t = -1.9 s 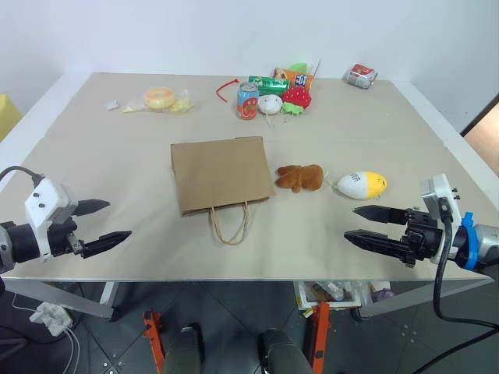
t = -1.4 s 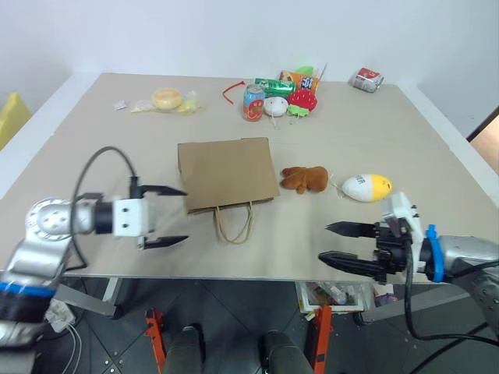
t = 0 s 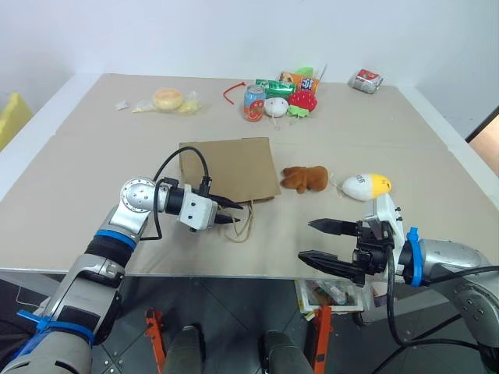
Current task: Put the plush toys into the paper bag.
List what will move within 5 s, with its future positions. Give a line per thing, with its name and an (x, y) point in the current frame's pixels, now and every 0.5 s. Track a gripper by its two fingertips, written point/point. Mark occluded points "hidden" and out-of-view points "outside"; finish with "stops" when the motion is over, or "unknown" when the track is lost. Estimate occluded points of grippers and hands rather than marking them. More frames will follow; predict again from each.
brown paper bag: (228, 175) (231, 176) (235, 177) (236, 178) (234, 177) (234, 177) (236, 180) (238, 183) (240, 182) (244, 178) (247, 178)
left gripper: (244, 208)/(241, 221) (253, 193)/(252, 202) (263, 178)/(263, 183) (269, 165)/(270, 169) (252, 124)/(254, 128) (249, 95)/(251, 99) (259, 94)/(262, 98) (269, 93)/(272, 97) (268, 106)/(271, 110) (256, 137)/(258, 141) (256, 149)/(258, 153)
right gripper: (308, 224)/(298, 255) (289, 216)/(283, 236) (270, 209)/(267, 217) (245, 199)/(244, 202) (232, 194)/(230, 198) (231, 195)/(229, 198) (230, 196)/(229, 200) (230, 197)/(229, 201) (249, 191)/(247, 195) (295, 177)/(295, 181) (344, 160)/(341, 166)

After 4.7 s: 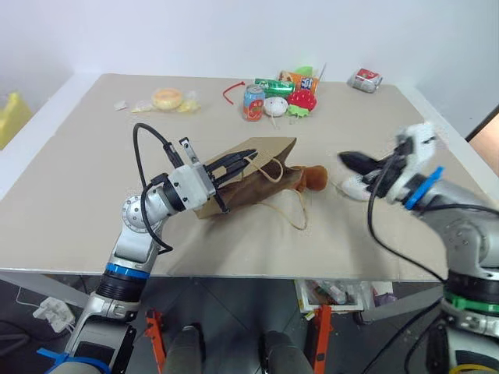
white and yellow plush toy: (365, 186) (363, 186) (362, 185) (357, 162) (323, 156) (273, 181) (254, 183) (240, 184) (231, 181) stops
brown plush toy: (304, 178) (304, 178) (304, 178) (304, 178) (304, 178) (304, 178) (304, 178) (304, 178) (304, 178) (304, 177) (318, 169)
left gripper: (256, 150)/(258, 153) (255, 149)/(258, 153) (255, 148)/(257, 152) (256, 144)/(258, 148) (257, 138)/(259, 142) (259, 134)/(261, 138) (258, 130)/(261, 134) (259, 130)/(261, 134) (257, 129)/(260, 133) stops
right gripper: (339, 153)/(338, 157) (347, 164)/(343, 173) (354, 174)/(348, 188) (356, 156)/(349, 166) (326, 151)/(320, 158) (276, 177)/(270, 183) (258, 180)/(252, 186) (256, 179)/(249, 187) (307, 156)/(293, 173) (321, 164)/(308, 176) (327, 164)/(322, 173)

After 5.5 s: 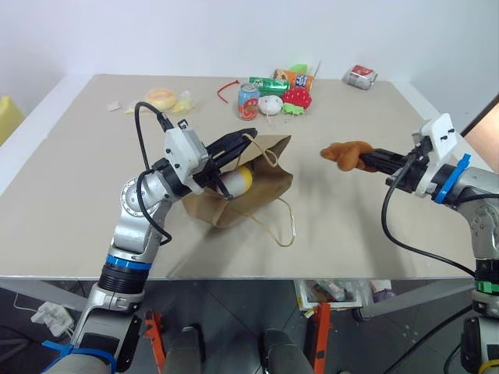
brown paper bag: (238, 181) (238, 182) (239, 180) (239, 181) (241, 184) (240, 184) (250, 179) (259, 174) (267, 173) stops
brown plush toy: (350, 156) (270, 190) (244, 183) (244, 188) (248, 198) (246, 196) (253, 185) (261, 174) (266, 168) (268, 167) (271, 171)
left gripper: (255, 129)/(257, 132) (257, 129)/(259, 133) (256, 129)/(258, 132) (256, 127)/(259, 131) (255, 126)/(258, 130) (254, 125)/(256, 129) (251, 124)/(254, 128) (249, 124)/(252, 126) (241, 122)/(248, 124) (234, 112)/(257, 113) (235, 132)/(250, 139)
right gripper: (363, 151)/(358, 157) (287, 182)/(281, 189) (257, 178)/(252, 184) (265, 171)/(255, 190) (298, 182)/(286, 199) (289, 214)/(278, 232) (293, 188)/(285, 200) (297, 161)/(292, 167) (302, 144)/(296, 148) (322, 127)/(305, 134) (359, 89)/(345, 93)

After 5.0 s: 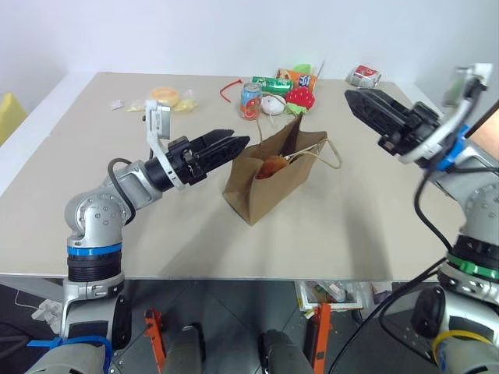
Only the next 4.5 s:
brown paper bag: (270, 172) (268, 172) (268, 172) (268, 171) (270, 170) (273, 168) (259, 185) (254, 191) (250, 184) (247, 178)
left gripper: (235, 132)/(250, 139) (217, 161)/(232, 180) (216, 174)/(232, 201) (233, 164)/(251, 190) (239, 165)/(253, 183) (243, 169)/(247, 173) (221, 181)/(224, 185) (207, 178)/(211, 185) (195, 162)/(202, 174) (186, 148)/(195, 164)
right gripper: (359, 89)/(345, 93) (324, 160)/(317, 168) (284, 205)/(281, 208) (262, 187)/(259, 190) (268, 183)/(266, 186) (281, 176)/(278, 180) (340, 175)/(338, 178) (351, 183)/(349, 186) (348, 184)/(346, 187) (345, 185)/(343, 189)

